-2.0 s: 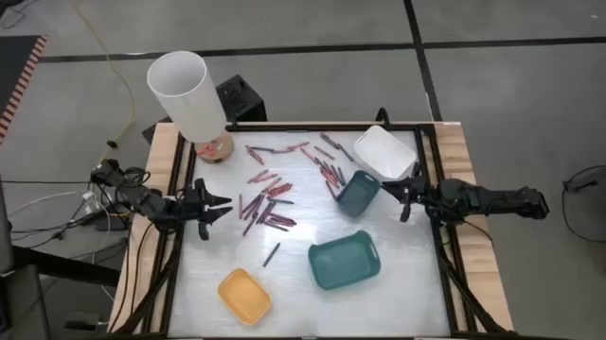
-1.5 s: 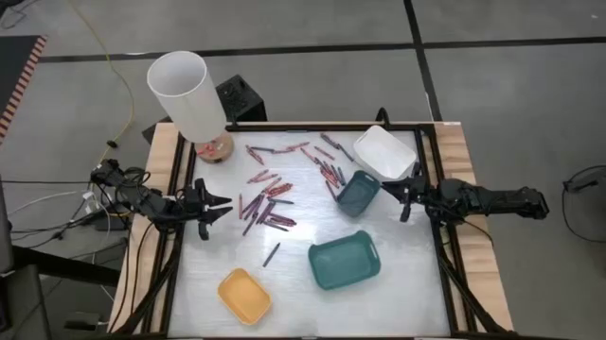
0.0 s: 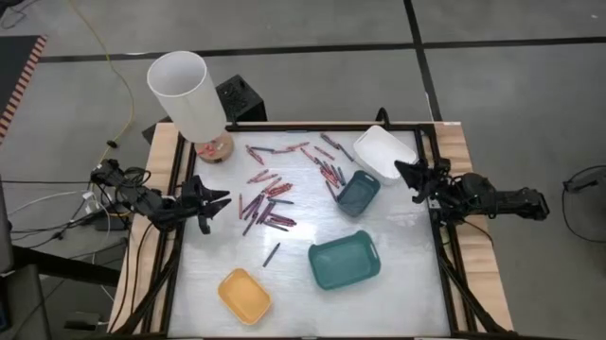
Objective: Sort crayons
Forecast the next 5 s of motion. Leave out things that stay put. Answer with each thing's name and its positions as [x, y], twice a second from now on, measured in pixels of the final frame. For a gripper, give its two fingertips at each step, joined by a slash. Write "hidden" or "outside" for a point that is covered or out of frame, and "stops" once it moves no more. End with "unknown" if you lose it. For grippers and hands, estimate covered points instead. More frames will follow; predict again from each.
robot's left gripper: [229, 192]/[231, 198] [222, 178]/[224, 182] [221, 175]/[221, 178] [222, 179]/[222, 183] [217, 173]/[217, 177] [215, 165]/[217, 169] [226, 175]/[229, 178] [259, 169]/[262, 173] [260, 167]/[263, 171] [257, 165]/[260, 169] [256, 164]/[259, 168]
robot's right gripper: [390, 163]/[390, 161] [390, 135]/[393, 133] [353, 115]/[356, 112] [340, 125]/[343, 121] [325, 131]/[332, 121] [326, 135]/[333, 125] [327, 134]/[334, 125] [328, 138]/[334, 128] [332, 141]/[339, 132] [340, 148]/[347, 139] [343, 150]/[348, 144]

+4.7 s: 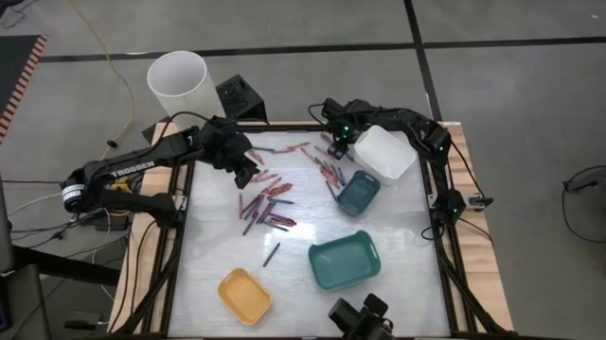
gray crayon: [346, 152] [348, 151] [345, 148] [351, 141] [374, 144] [387, 151] [381, 155] stops
robot's right gripper: [342, 151]/[348, 143] [345, 148]/[347, 146] [341, 145]/[341, 145] [341, 135]/[341, 135] [378, 134]/[378, 134] [382, 144]/[383, 144] [373, 147]/[379, 142] [339, 134]/[345, 129] [336, 148]/[340, 143] [336, 169]/[341, 164] [342, 170]/[347, 165]

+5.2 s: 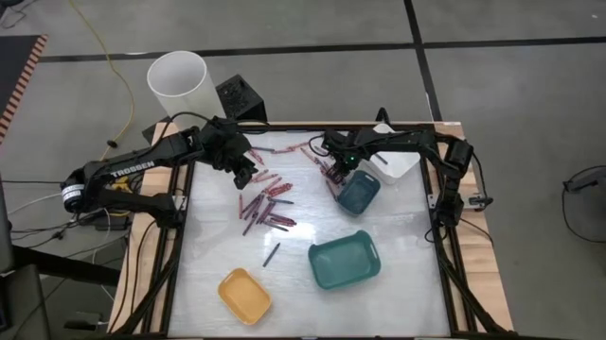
gray crayon: [342, 176] [342, 177] [343, 176] [341, 170] [354, 165] [375, 160] [384, 160] [379, 163] hidden hidden hidden
robot's right gripper: [341, 170]/[346, 165] [340, 173]/[345, 168] [344, 173]/[345, 171] [337, 165]/[337, 165] [351, 140]/[351, 140] [380, 150]/[381, 149] [382, 151]/[383, 151] [379, 147]/[382, 146] [346, 142]/[349, 140] [330, 155]/[332, 152] [333, 153]/[335, 151]

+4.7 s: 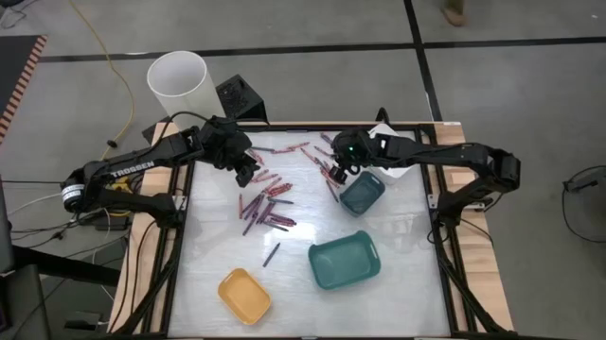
gray crayon: [339, 175] [339, 175] [339, 175] [339, 175] [339, 175] [339, 175] [340, 175] [339, 173] [345, 160] [365, 153] [370, 154]
robot's right gripper: [331, 155]/[333, 152] [336, 159]/[338, 157] [338, 173]/[341, 171] [336, 177]/[343, 171] [337, 175]/[346, 168] [338, 178]/[346, 172] [342, 175]/[343, 175] [338, 171]/[338, 171] [345, 158]/[345, 158] [367, 147]/[367, 147] [385, 143]/[385, 143]

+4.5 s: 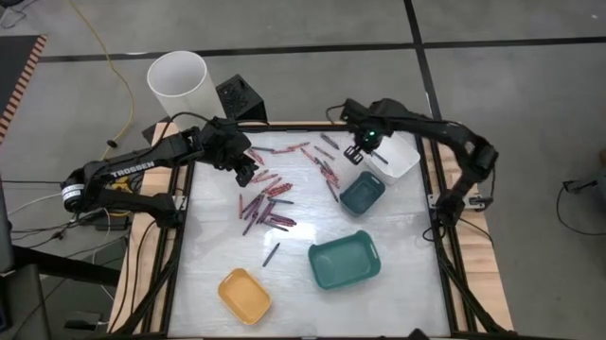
gray crayon: [365, 153] [370, 154] [375, 156] [379, 157] hidden hidden hidden hidden hidden hidden hidden
robot's right gripper: [367, 147]/[367, 147] [385, 143]/[385, 143] [379, 150]/[380, 150] [379, 152]/[380, 152] [375, 151]/[379, 149] [373, 155]/[381, 150] [342, 137]/[348, 131] [333, 144]/[337, 138] [328, 153]/[332, 147] [326, 155]/[330, 149] [328, 161]/[331, 155]

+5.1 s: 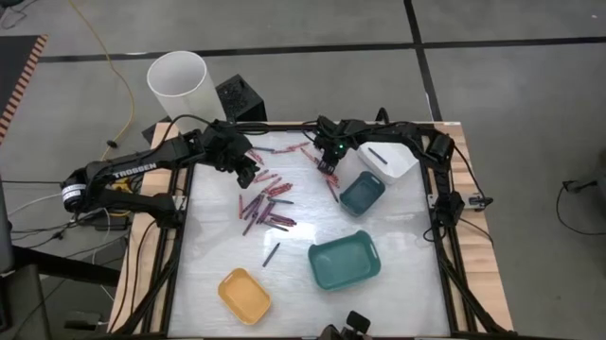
red crayon: [324, 153] [322, 150] [321, 148] [304, 167] [276, 201] [254, 233] [239, 262] [234, 267] [235, 263] [236, 264] [234, 290]
robot's left gripper: [256, 163]/[260, 167] [256, 163]/[259, 167] [256, 163]/[260, 167] [255, 164]/[257, 168] [245, 158]/[248, 161] [243, 151]/[246, 155] [244, 151]/[246, 154] [243, 150]/[246, 153] [242, 146]/[245, 150] stops
robot's right gripper: [328, 161]/[331, 155] [332, 159]/[332, 159] [331, 151]/[331, 151] [314, 171]/[315, 171] [281, 207]/[281, 206] [258, 234]/[258, 234] [247, 266]/[247, 265] [243, 266]/[243, 266] [246, 261]/[246, 260] [246, 260]/[246, 260] [246, 288]/[245, 288]

